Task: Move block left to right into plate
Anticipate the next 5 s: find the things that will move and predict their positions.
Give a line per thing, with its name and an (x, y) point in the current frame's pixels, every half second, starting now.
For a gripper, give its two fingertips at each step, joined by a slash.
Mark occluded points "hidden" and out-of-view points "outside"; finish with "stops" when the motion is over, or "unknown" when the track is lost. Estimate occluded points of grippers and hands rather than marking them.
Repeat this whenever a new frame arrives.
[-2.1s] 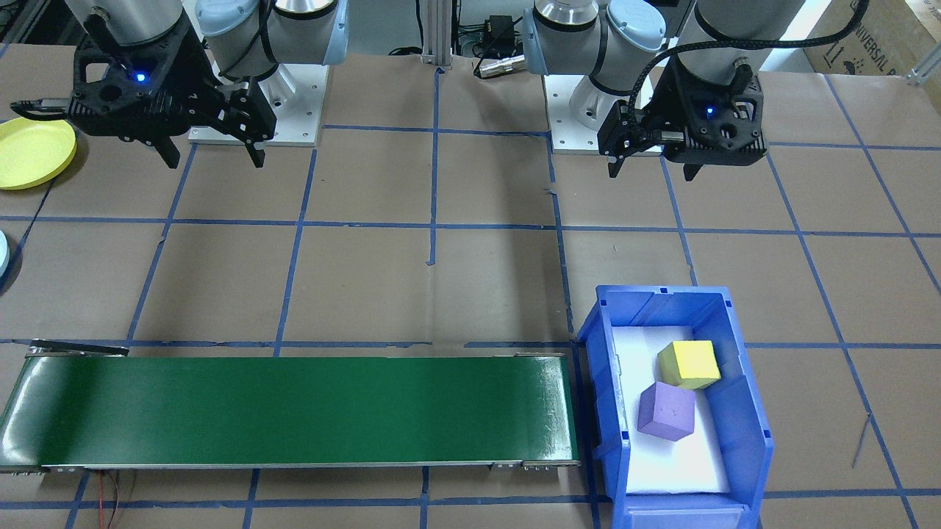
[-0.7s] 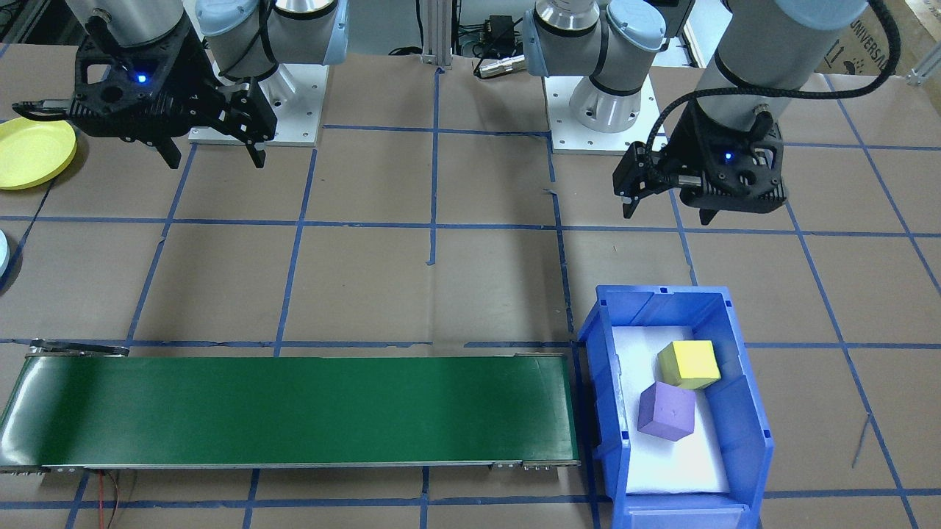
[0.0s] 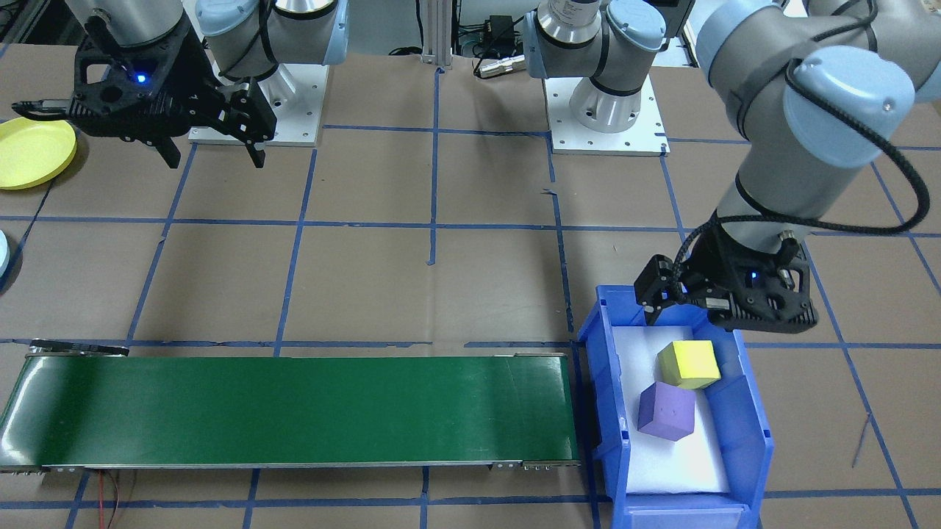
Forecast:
right gripper: (650, 323)/(729, 331) (646, 354)/(722, 364) (643, 384)/(715, 398) (637, 396)/(707, 414) (634, 393)/(702, 416) (637, 398)/(702, 418) (641, 404)/(703, 421) (641, 408)/(700, 424) stops

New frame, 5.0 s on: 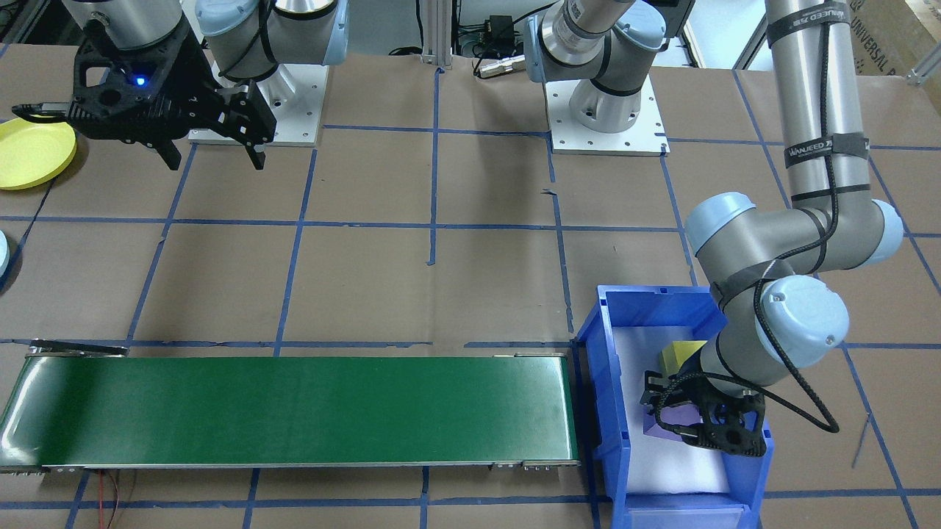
purple cube: (672, 414) (666, 373) (645, 354) (597, 379) (551, 401) (524, 399) (497, 396) (472, 395) (448, 395) (424, 395) (400, 396)
right gripper: (645, 411)/(701, 423) (636, 366)/(701, 373) (614, 345)/(684, 349) (568, 371)/(631, 377) (530, 393)/(589, 402) (551, 383)/(619, 393) (573, 373)/(650, 385) (611, 353)/(687, 377) (660, 328)/(729, 370) (669, 323)/(721, 372) (667, 329)/(707, 378)

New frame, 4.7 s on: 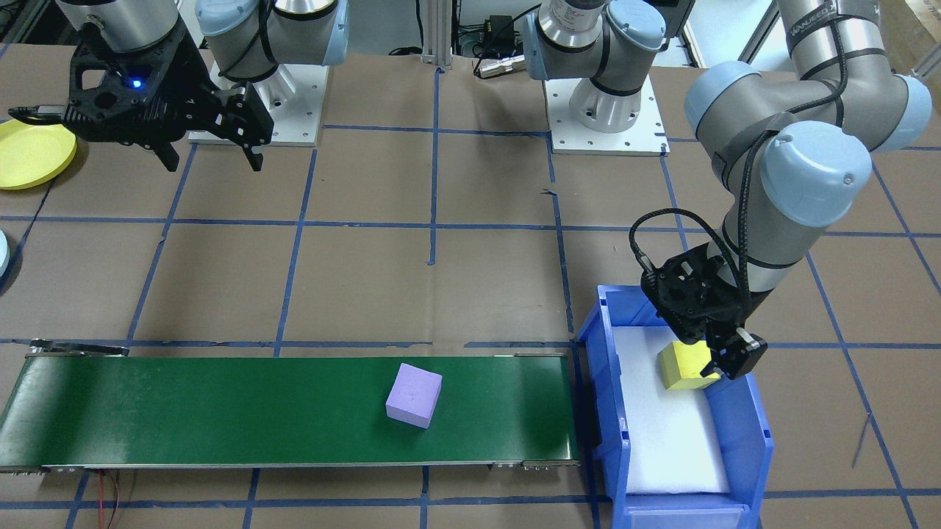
purple cube: (413, 395) (389, 396) (366, 396) (342, 397) (317, 397) (292, 397) (268, 397) (243, 397) (218, 397) (194, 397) (170, 397)
left gripper: (172, 170)/(257, 170) (172, 170)/(257, 170) (172, 170)/(257, 170) (164, 173)/(249, 173) (128, 183)/(210, 184) (92, 194)/(172, 196) (58, 256)/(131, 258) (24, 318)/(91, 320) (6, 356)/(65, 358) (3, 372)/(54, 373) (1, 388)/(43, 387)
right gripper: (665, 325)/(707, 375) (668, 333)/(706, 380) (672, 341)/(705, 385) (675, 347)/(704, 389) stops

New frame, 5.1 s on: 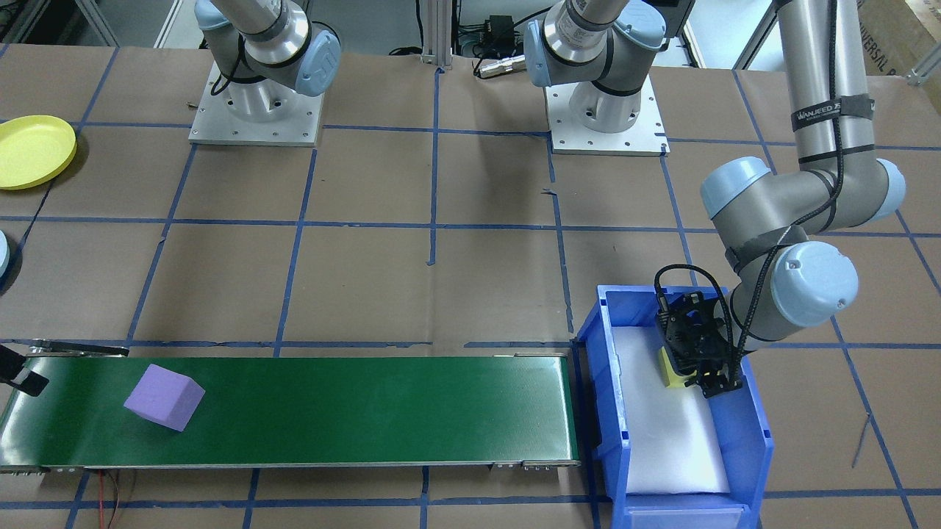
purple cube: (163, 397) (139, 397) (114, 397) (91, 397) (68, 394) (40, 386) (12, 379) hidden hidden hidden hidden
yellow cube: (688, 364) (697, 363) (664, 348) (598, 340) (547, 355) (532, 379) (517, 402) (498, 411) (475, 411) (453, 411) (428, 411)
left gripper: (0, 392)/(40, 391) (0, 390)/(52, 390) (0, 398)/(53, 398) (0, 405)/(54, 408) (0, 403)/(51, 405) (0, 393)/(32, 394) (0, 383)/(13, 382) outside outside outside outside
right gripper: (676, 348)/(692, 384) (684, 345)/(703, 380) (652, 323)/(672, 362) (587, 310)/(604, 353) (539, 323)/(556, 366) (531, 342)/(554, 387) (524, 362)/(552, 407) (524, 322)/(564, 367) (531, 246)/(584, 292) (537, 180)/(603, 224) (543, 186)/(615, 218)

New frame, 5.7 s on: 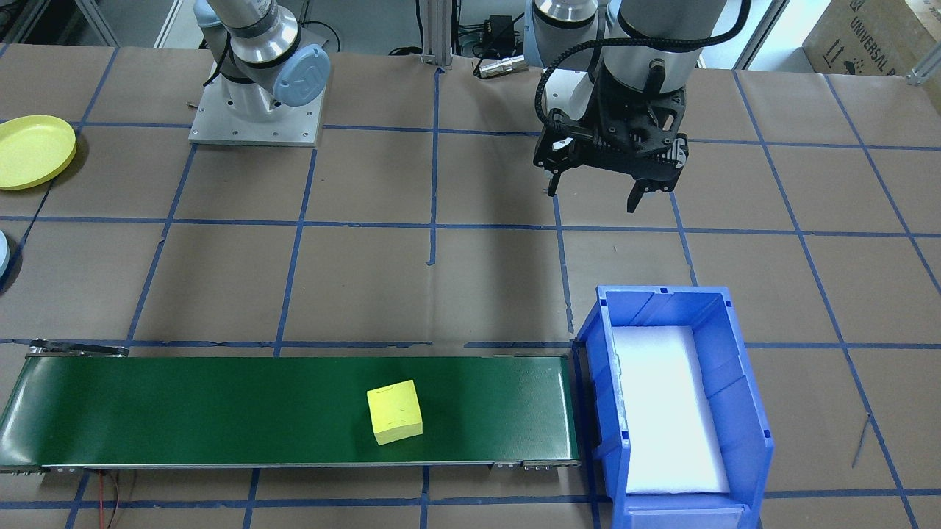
yellow cube: (394, 411) (370, 411) (346, 411) (322, 411) (298, 411) (273, 411) (248, 411) (222, 411) (197, 411) (172, 412) (147, 413)
left gripper: outside outside outside (18, 378)/(87, 356) (27, 378)/(94, 365) (36, 379)/(101, 374) (43, 379)/(107, 375) (51, 378)/(114, 375) (58, 378)/(120, 374) (57, 390)/(121, 380) (51, 408)/(119, 390)
right gripper: (551, 194)/(631, 210) (573, 201)/(652, 213) (595, 209)/(673, 215) (611, 214)/(689, 217) (609, 213)/(686, 216) (606, 212)/(683, 215) (605, 211)/(681, 215) (603, 211)/(680, 215) stops

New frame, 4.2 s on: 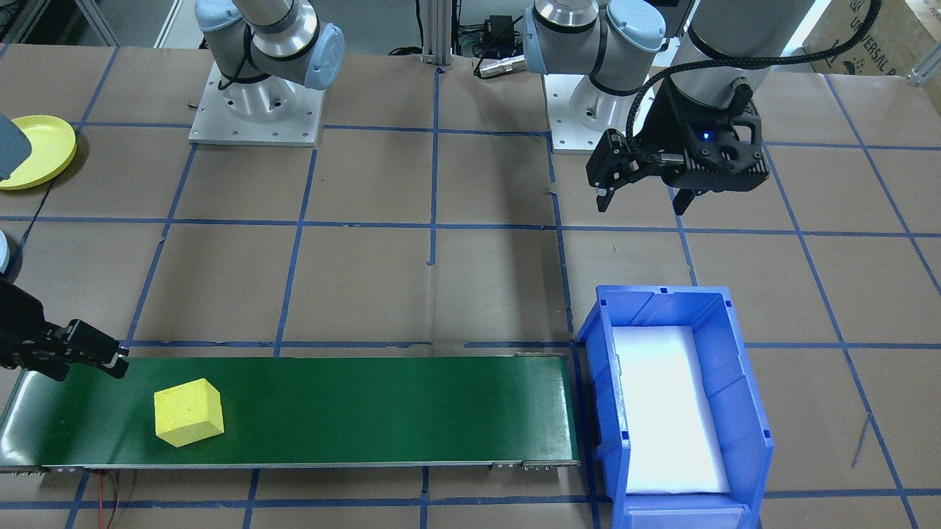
yellow cube: (188, 411) (164, 412) (139, 413) (114, 413) (88, 414) (60, 382) (30, 324) (2, 265) (3, 205) (4, 145) (22, 144)
left gripper: (60, 378)/(122, 373) (55, 396)/(120, 383) (50, 413)/(118, 393) (43, 419)/(115, 398) (36, 421)/(112, 402) (25, 387)/(88, 370) (12, 325)/(48, 308) (0, 264)/(10, 246) (0, 206)/(9, 191) (0, 147)/(8, 135) (0, 141)/(18, 131)

